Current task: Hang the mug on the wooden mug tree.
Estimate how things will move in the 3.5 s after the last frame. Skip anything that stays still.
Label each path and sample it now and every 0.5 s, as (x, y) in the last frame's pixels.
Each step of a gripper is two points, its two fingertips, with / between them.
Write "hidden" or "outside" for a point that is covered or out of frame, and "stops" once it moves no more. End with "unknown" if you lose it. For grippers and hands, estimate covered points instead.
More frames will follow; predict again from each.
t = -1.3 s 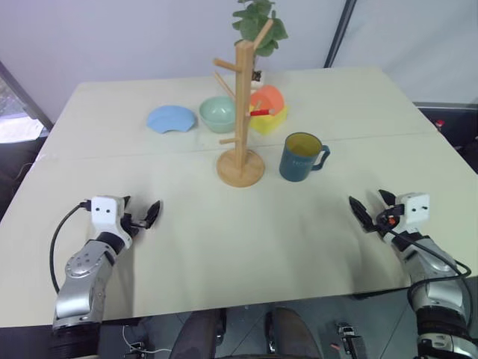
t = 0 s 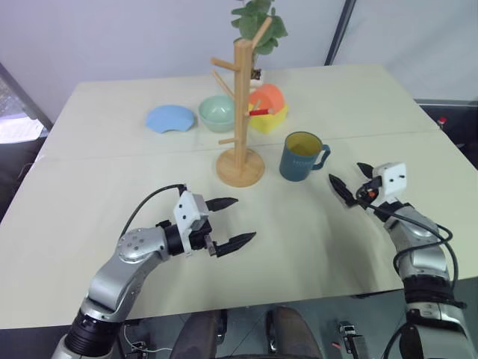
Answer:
blue mug with yellow interior: (302, 156) (302, 156) (302, 156) (301, 163) (270, 144) (256, 139) (250, 139) (252, 141)
left gripper: (238, 200)/(256, 233) (239, 198)/(258, 231) (238, 197)/(257, 229) (227, 193)/(248, 223) (200, 171)/(223, 197) (194, 163)/(218, 189) (190, 156)/(217, 182) (169, 158)/(197, 175)
right gripper: (329, 174)/(357, 163) (317, 166)/(344, 154) (316, 159)/(323, 152) (317, 158)/(320, 152) (286, 120)/(288, 114) (269, 116)/(270, 110) (257, 118)/(263, 96) (283, 127)/(299, 103)

